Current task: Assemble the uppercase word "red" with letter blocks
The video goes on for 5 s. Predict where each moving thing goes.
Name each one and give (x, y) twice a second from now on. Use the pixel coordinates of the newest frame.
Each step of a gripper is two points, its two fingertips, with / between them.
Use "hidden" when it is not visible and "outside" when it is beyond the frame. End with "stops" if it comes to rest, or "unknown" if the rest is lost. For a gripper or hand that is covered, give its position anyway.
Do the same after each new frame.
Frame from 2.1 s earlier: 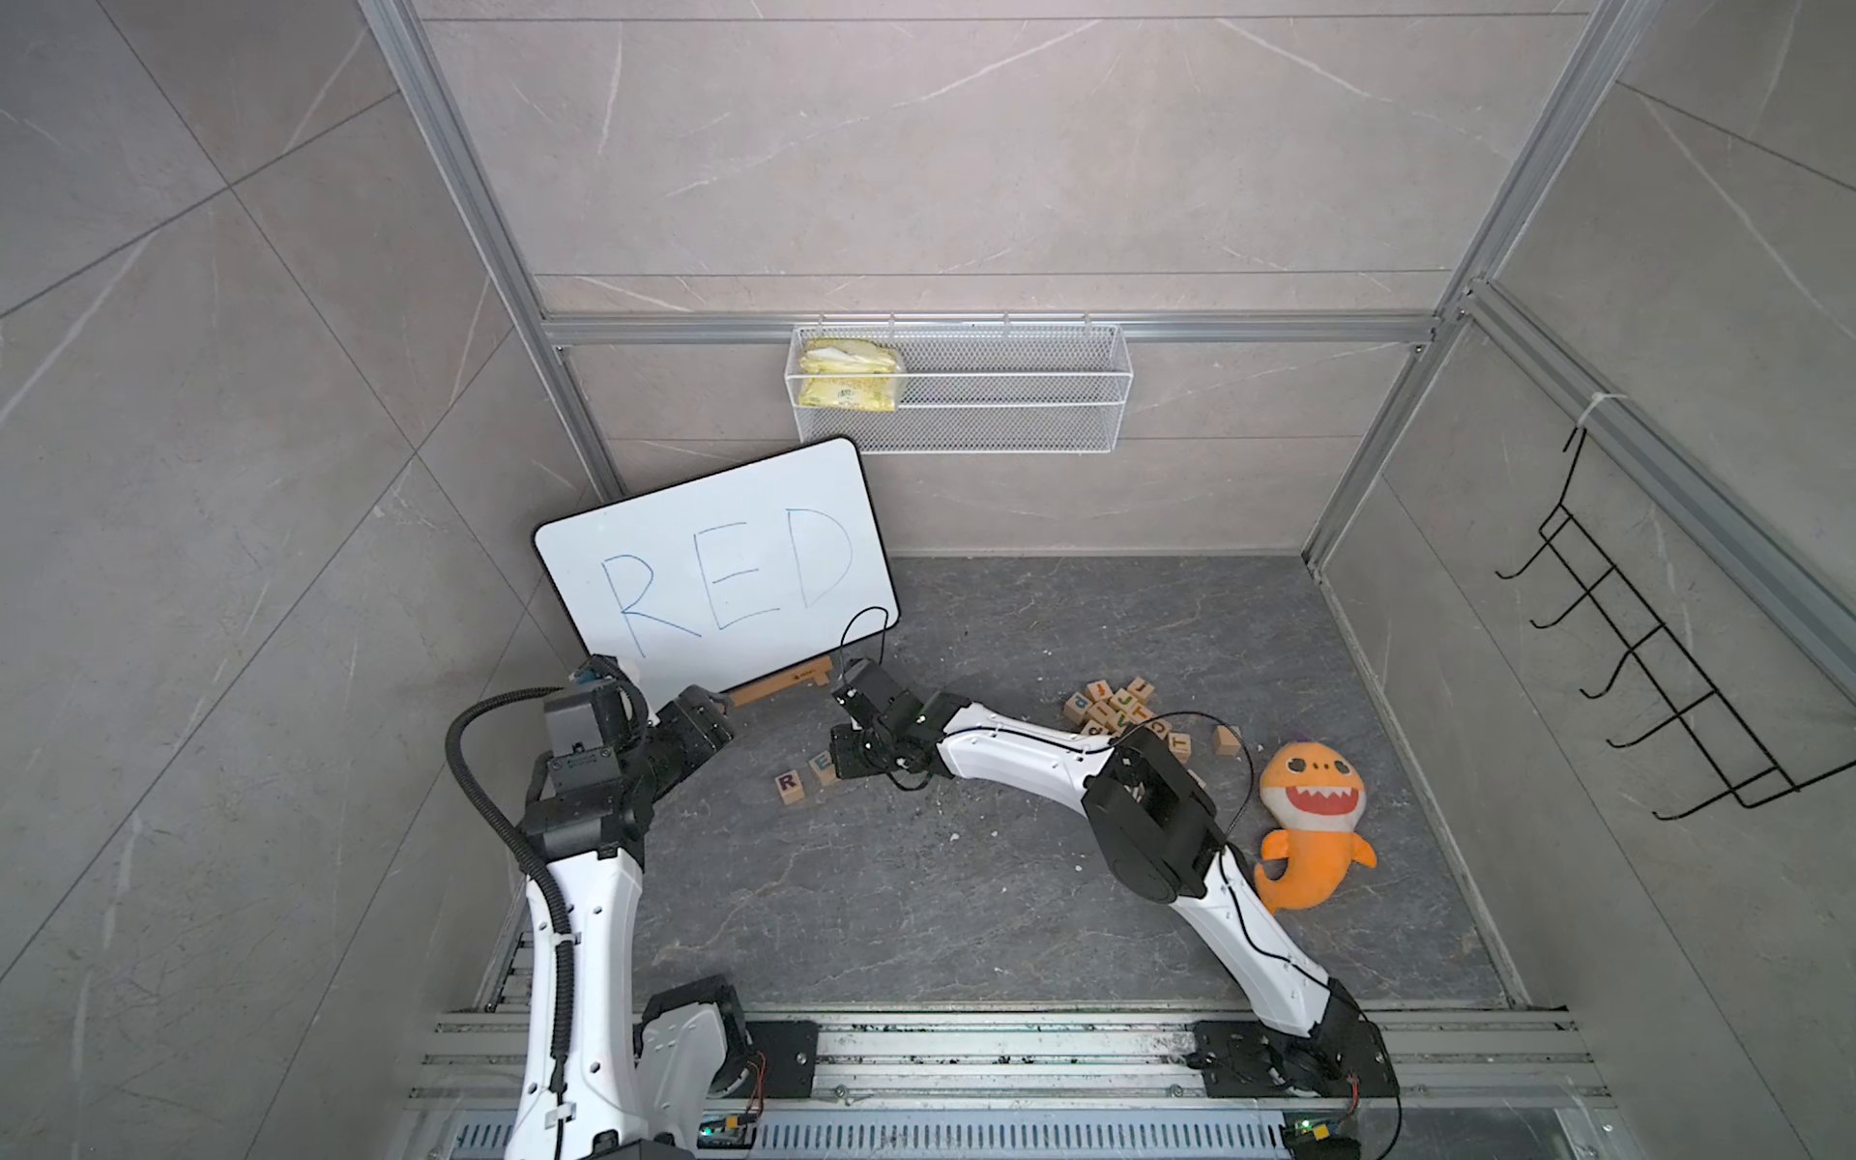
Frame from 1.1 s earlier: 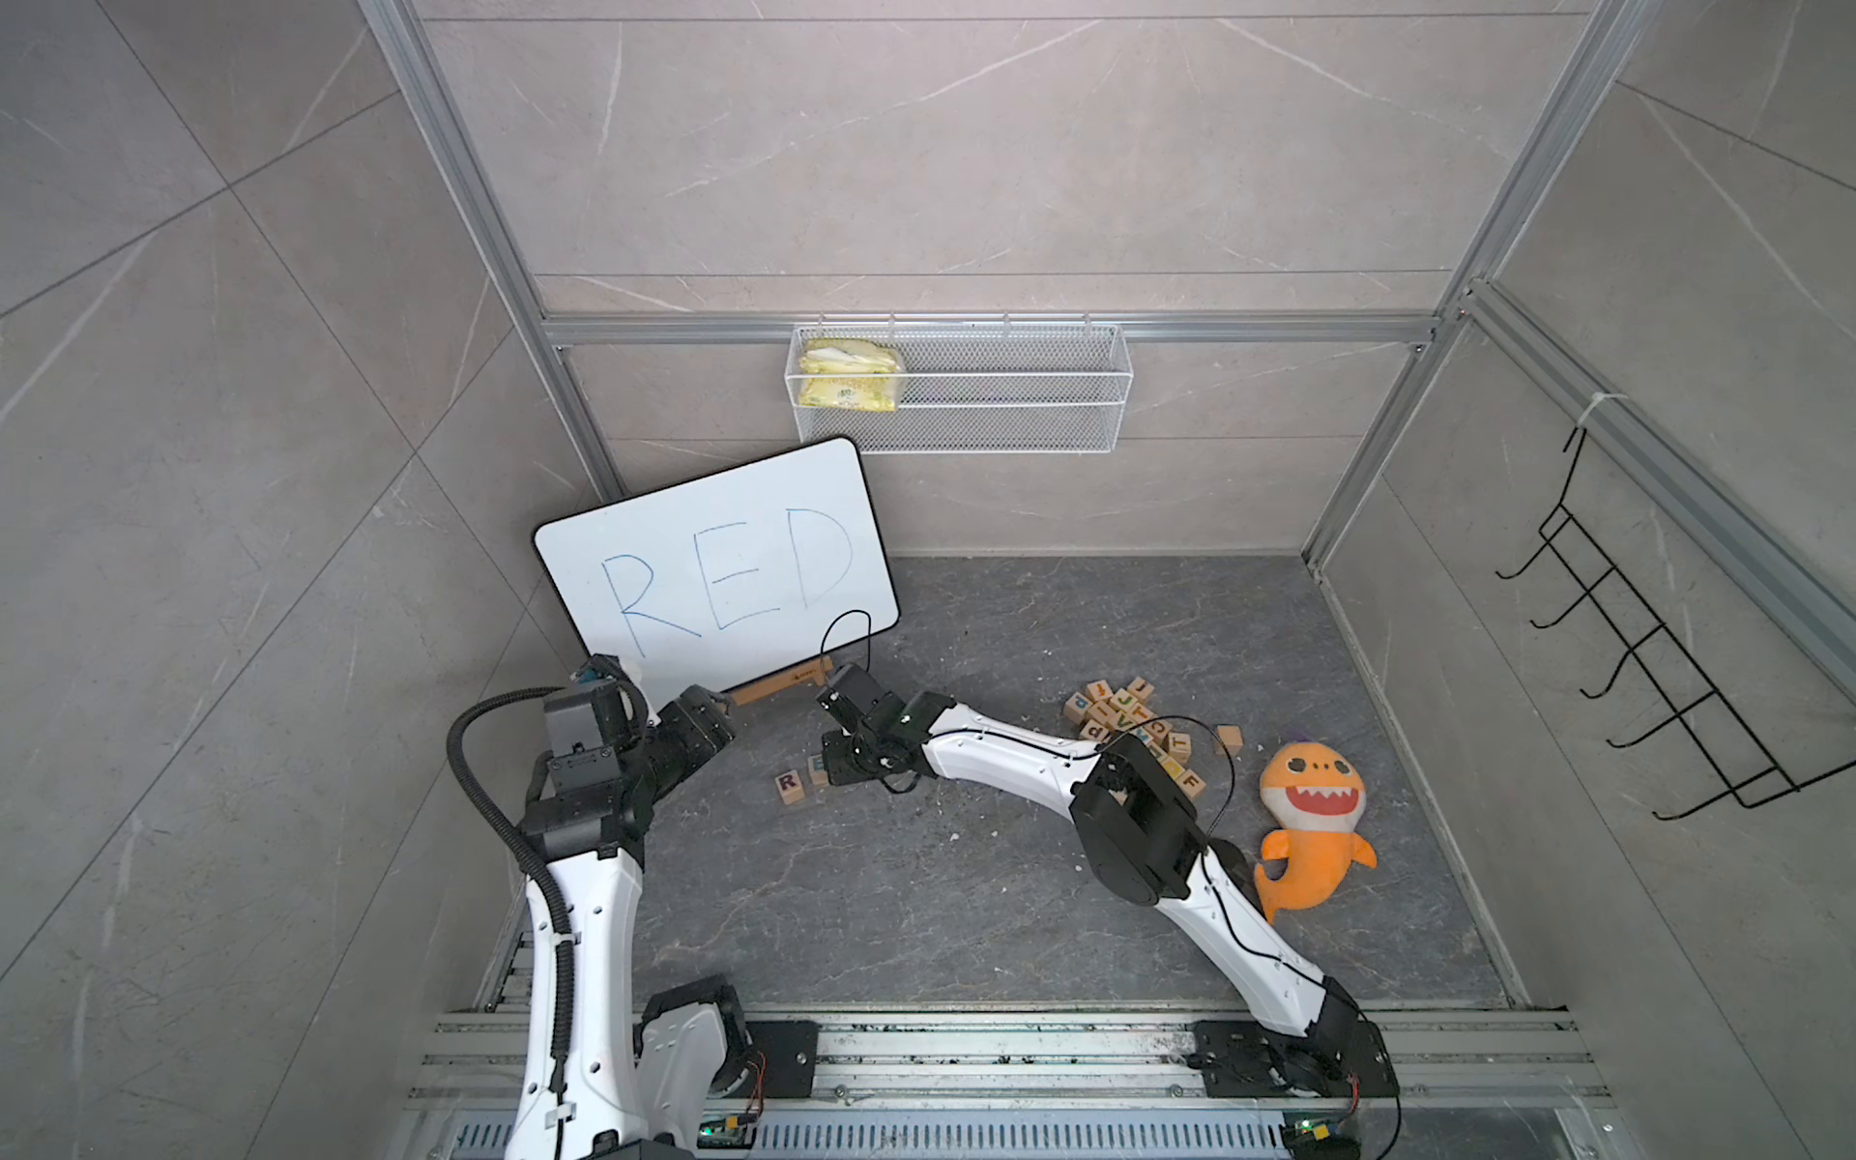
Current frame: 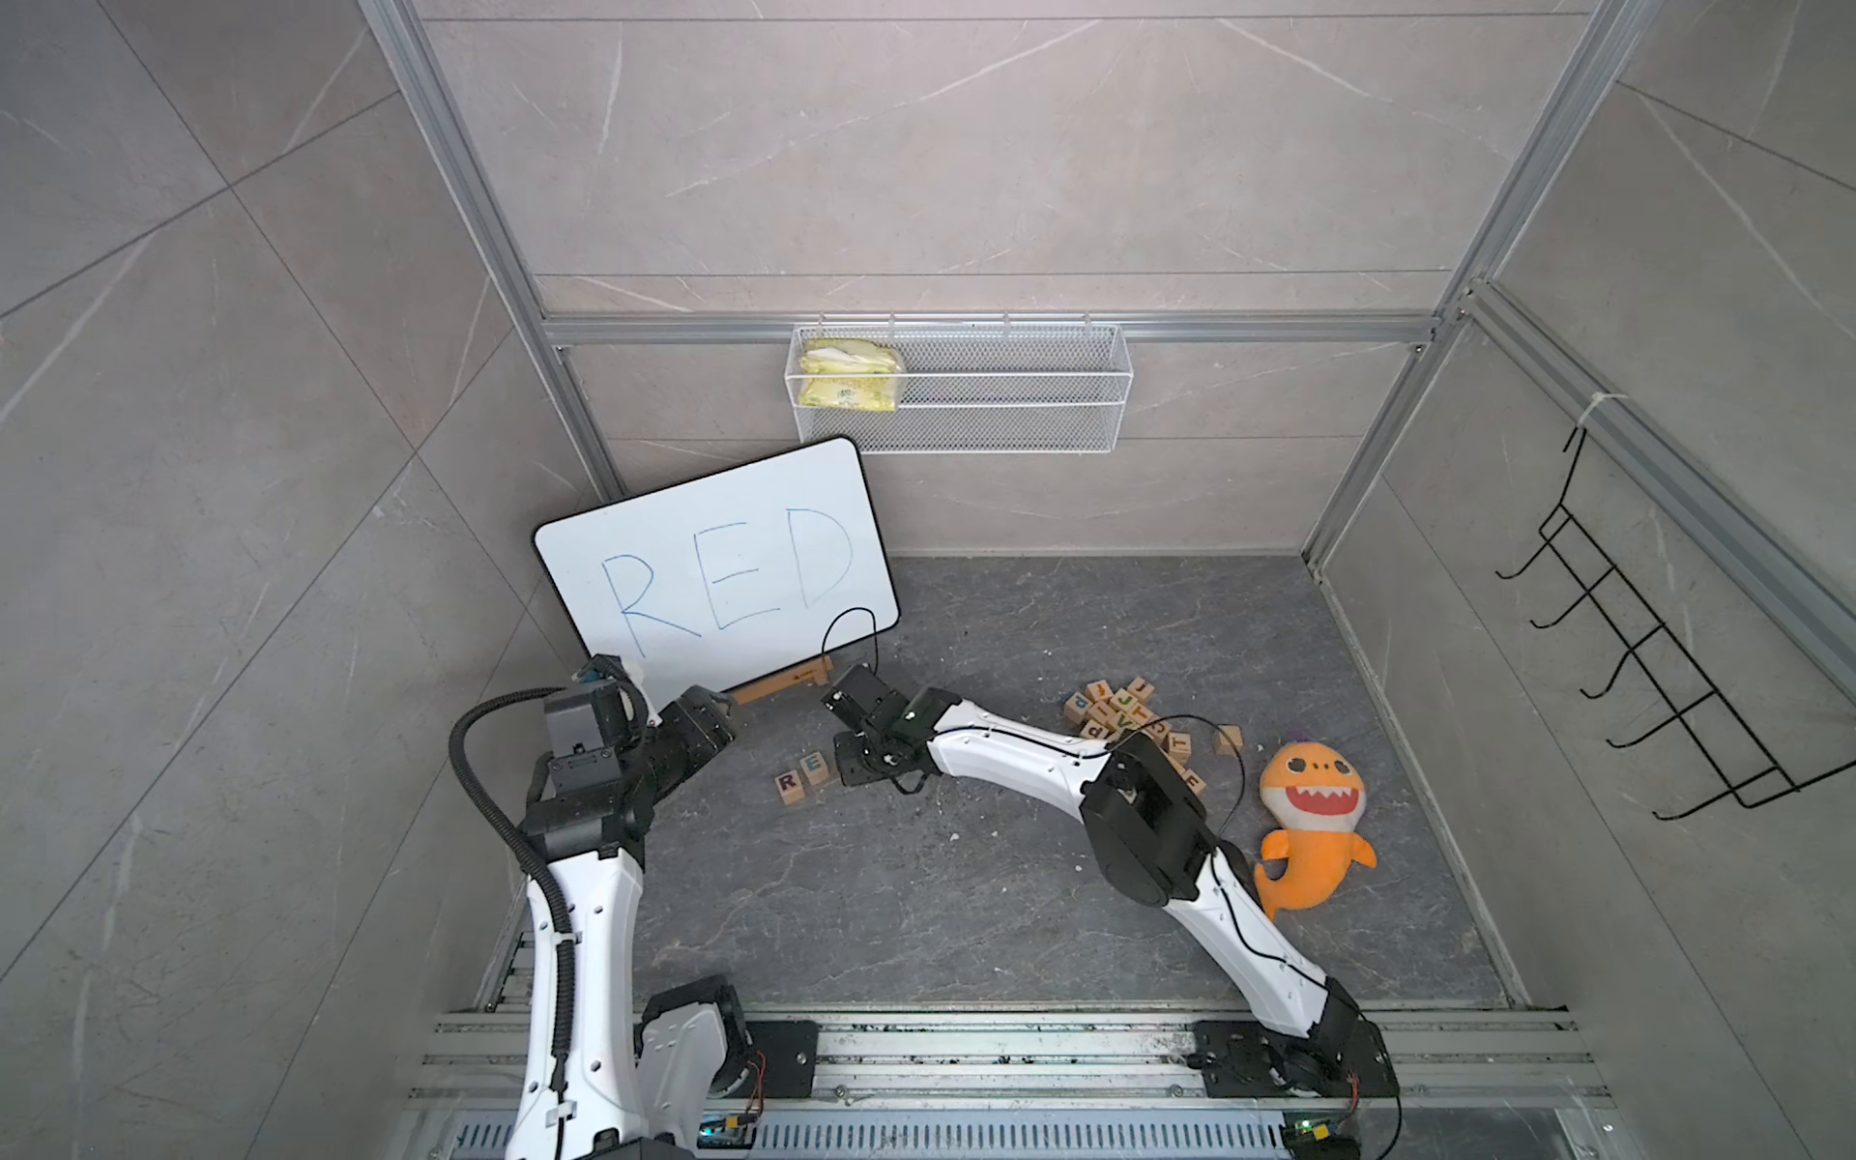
left gripper: (716, 699)/(734, 725) (846, 725)/(850, 749) (920, 771)/(920, 797) (910, 771)/(909, 797) stops
right gripper: (844, 780)/(838, 760) (995, 757)/(992, 734) (1119, 768)/(1116, 745) (1141, 754)/(1138, 730) (1133, 753)/(1131, 727) stops

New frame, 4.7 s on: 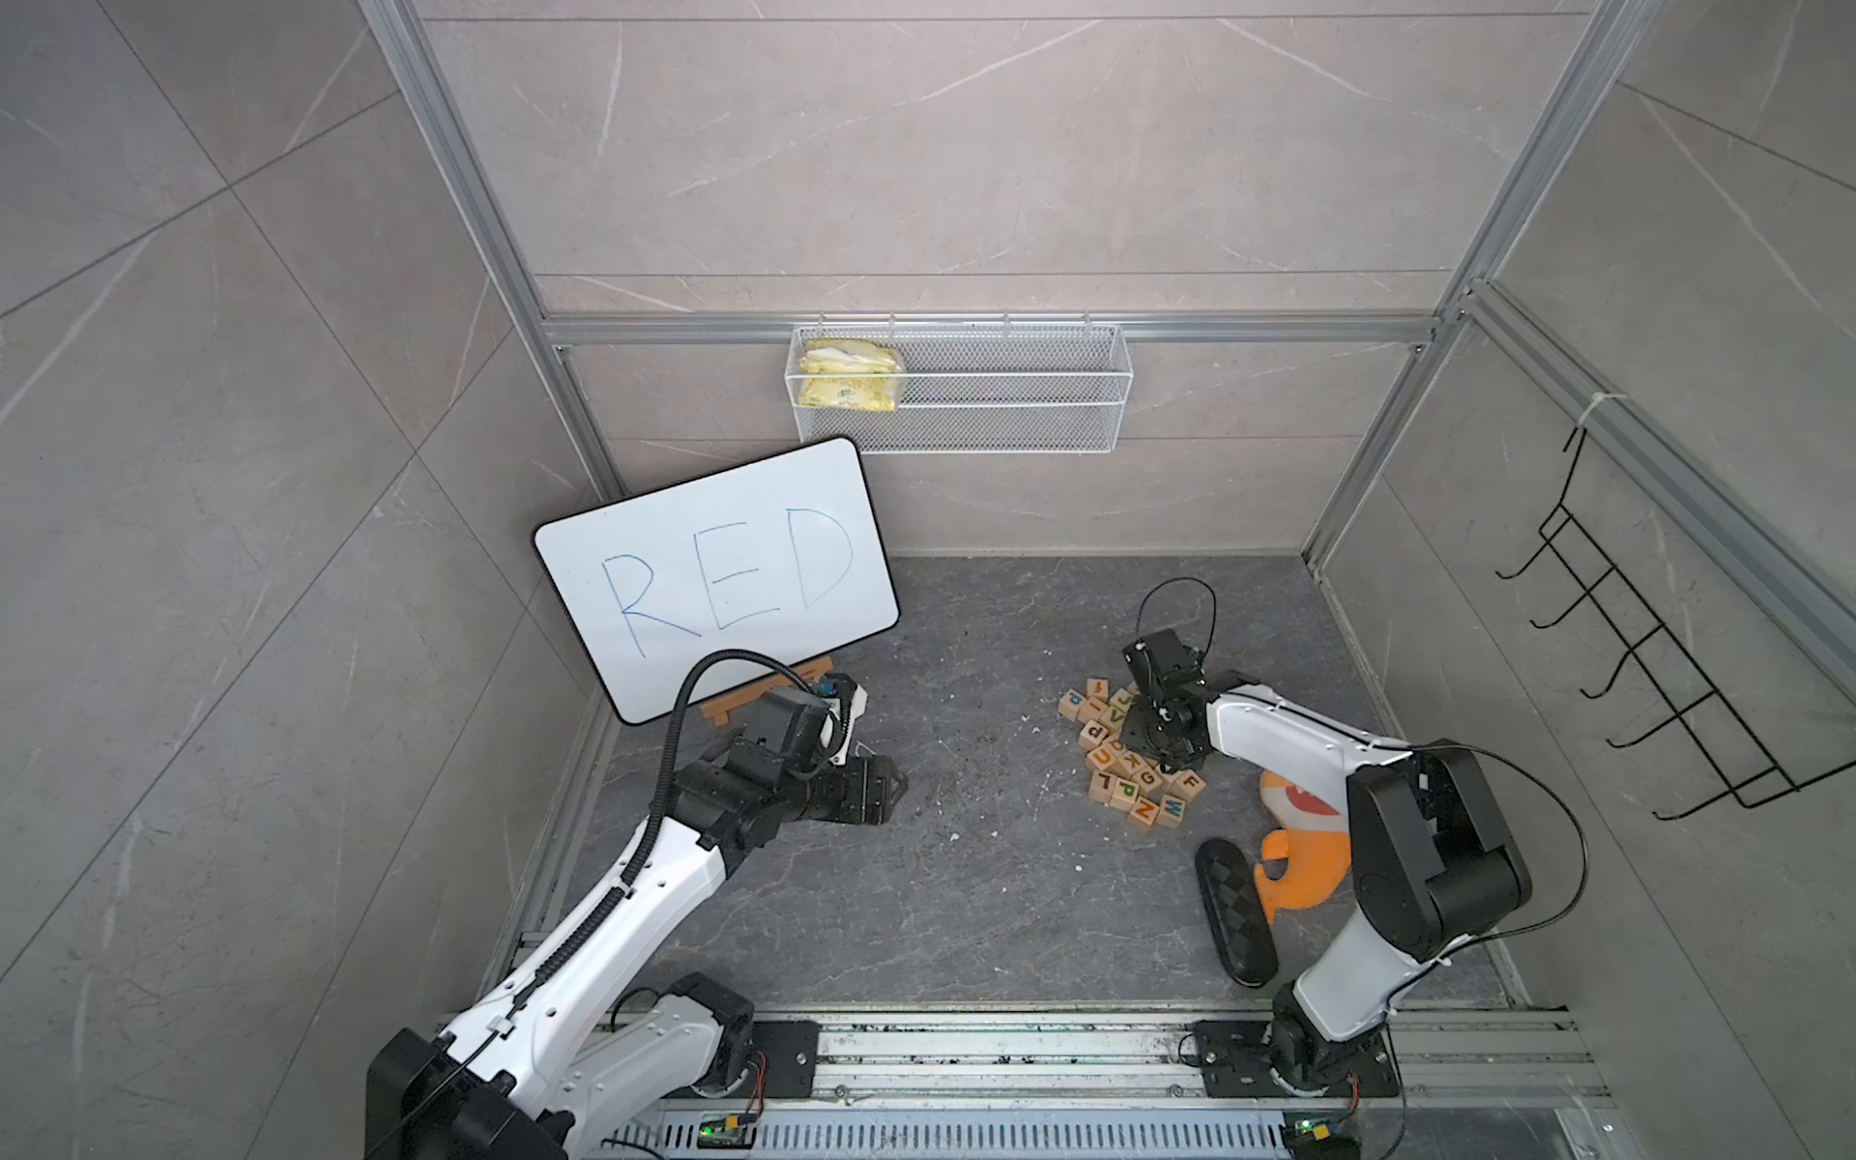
wooden letter D block: (1122, 708) (1122, 708) (1122, 708) (1125, 708) (1072, 708) (997, 714) (906, 748) (870, 764) stops
left gripper: (905, 771)/(902, 797) (905, 771)/(902, 797) (905, 771)/(902, 797) (902, 771)/(899, 797) (888, 765)/(883, 794) (861, 755)/(856, 788) (820, 743)/(819, 779) (802, 741)/(806, 779) (794, 739)/(800, 778) stops
right gripper: (1131, 745)/(1128, 719) (1125, 748)/(1125, 722) (1123, 751)/(1123, 725) (1133, 735)/(1133, 709) (1075, 727)/(1082, 704) (995, 728)/(1007, 707) (906, 761)/(911, 738) (870, 776)/(873, 753) (864, 779)/(865, 756) (871, 785)/(873, 759) (893, 761)/(891, 734)

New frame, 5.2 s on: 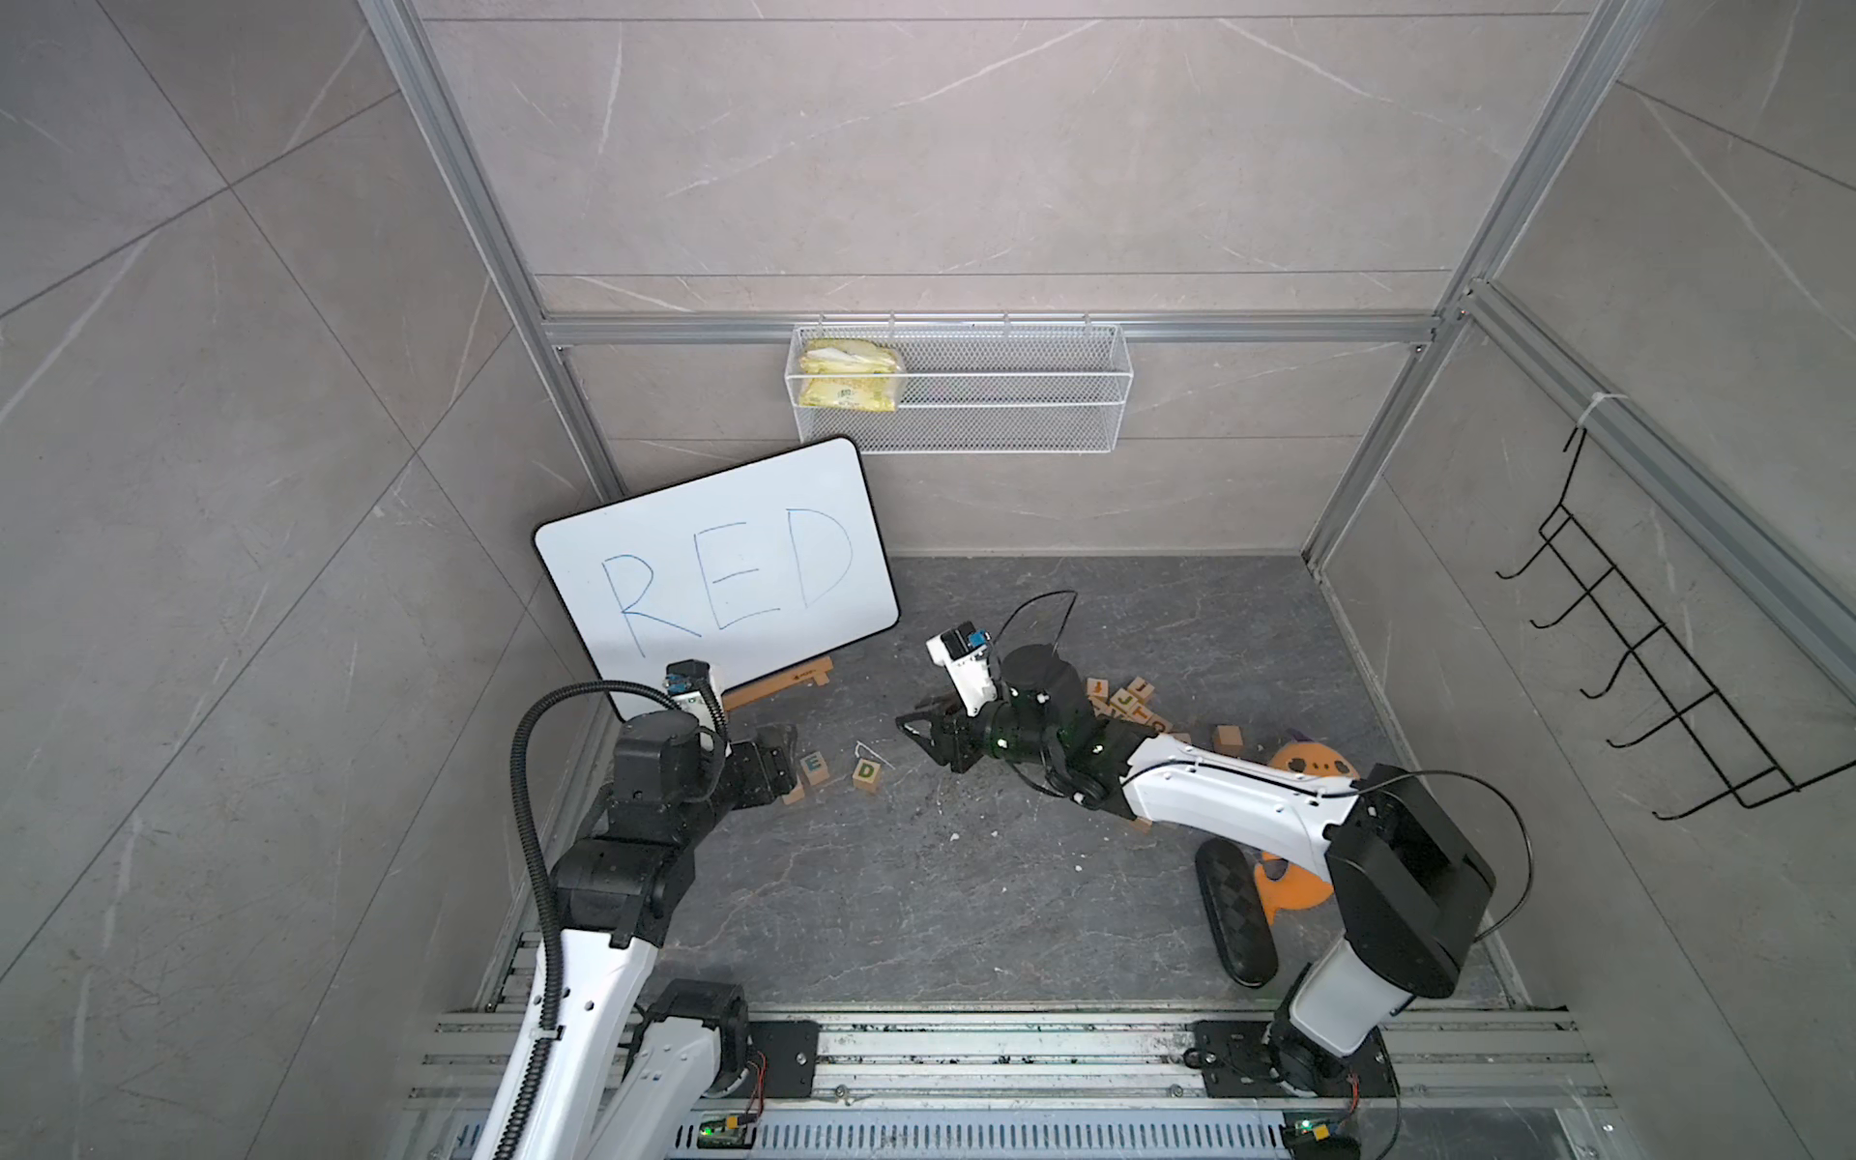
right gripper: (905, 742)/(899, 716) (890, 824)/(893, 806) (867, 800)/(873, 780) (853, 786)/(858, 769) (879, 803)/(885, 786) (853, 815)/(858, 795) (841, 809)/(847, 789) stops

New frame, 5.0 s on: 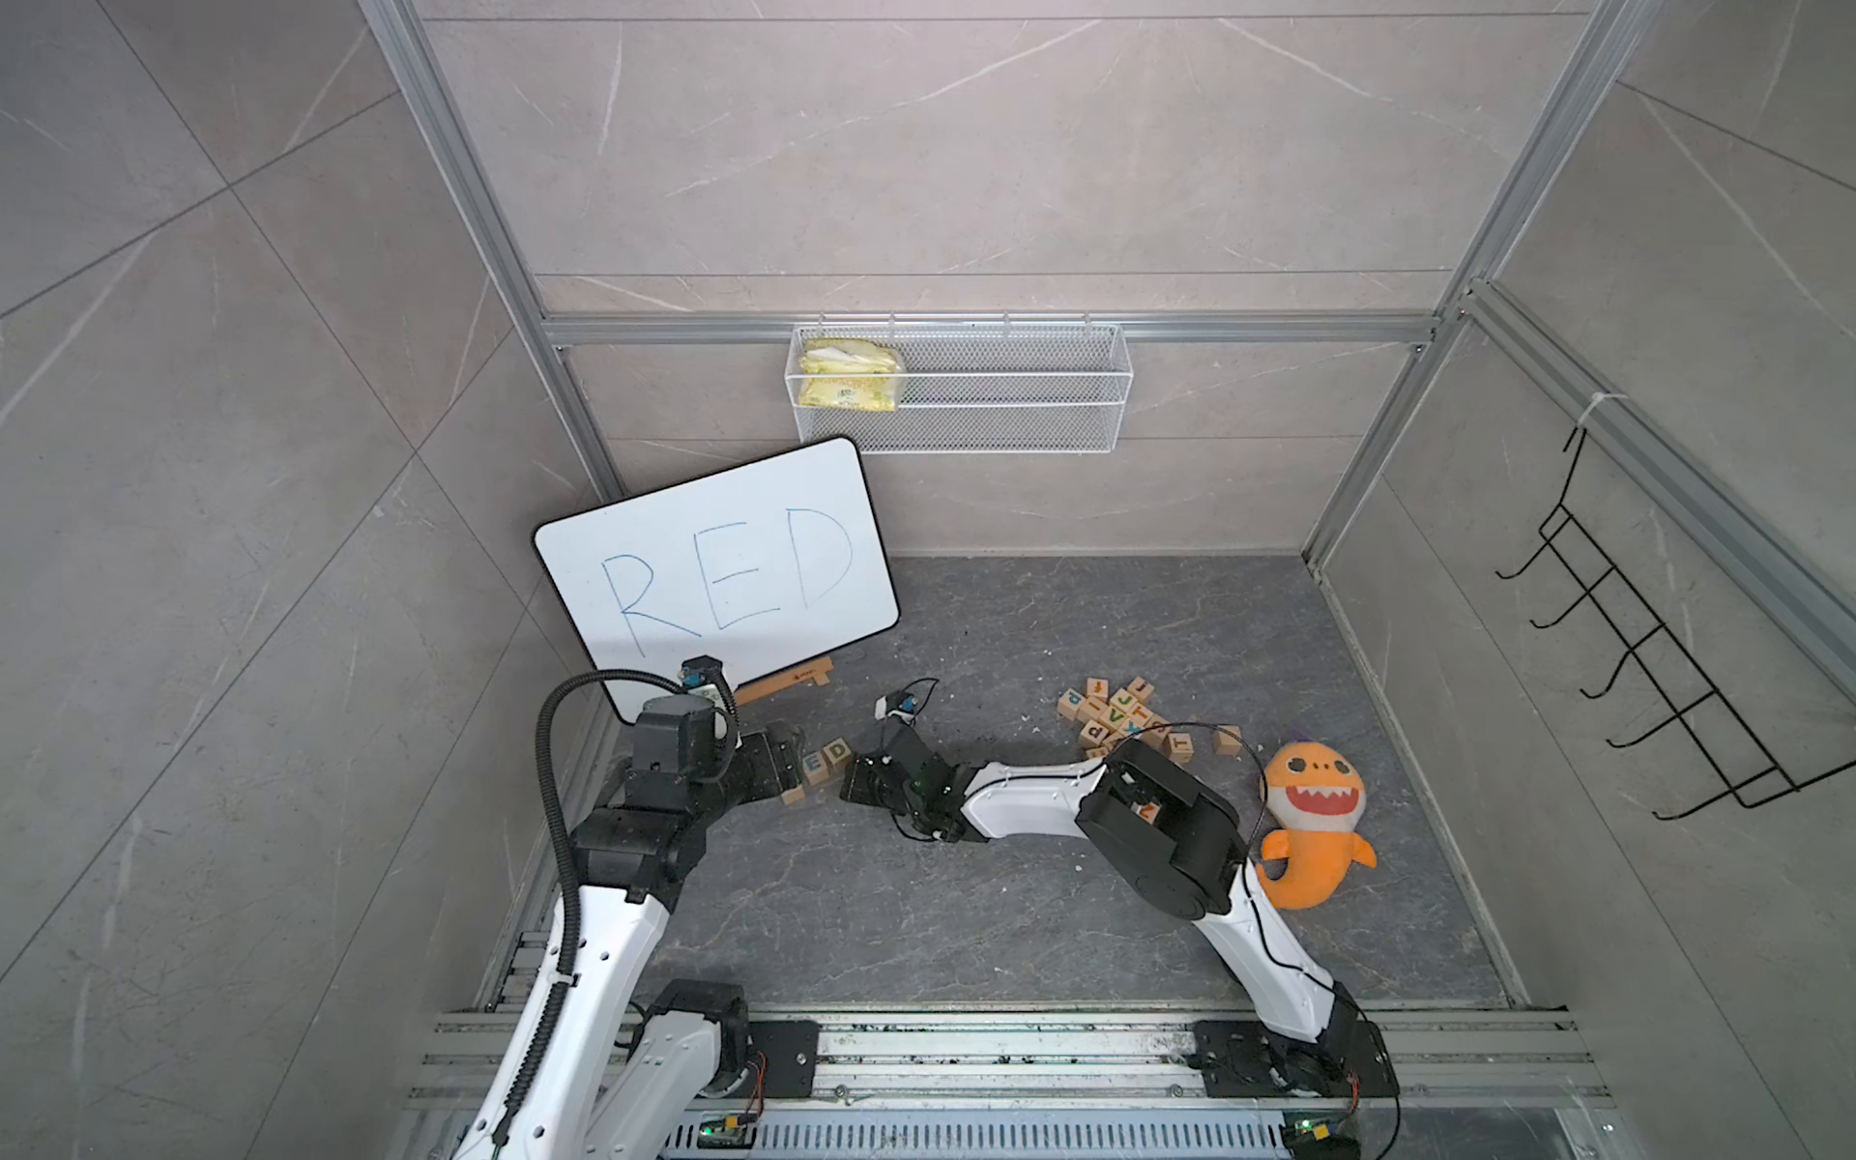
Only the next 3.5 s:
left gripper: (800, 734)/(806, 774) (800, 734)/(806, 775) (798, 737)/(806, 777) (779, 743)/(795, 784) (749, 736)/(780, 777) (758, 732)/(788, 770) stops
right gripper: (841, 797)/(847, 777) (922, 786)/(921, 746) (1093, 739)/(1087, 681) (1192, 756)/(1204, 688) (1197, 762)/(1208, 713) (1185, 756)/(1196, 713) (1173, 752)/(1182, 713) (1166, 754)/(1172, 719)

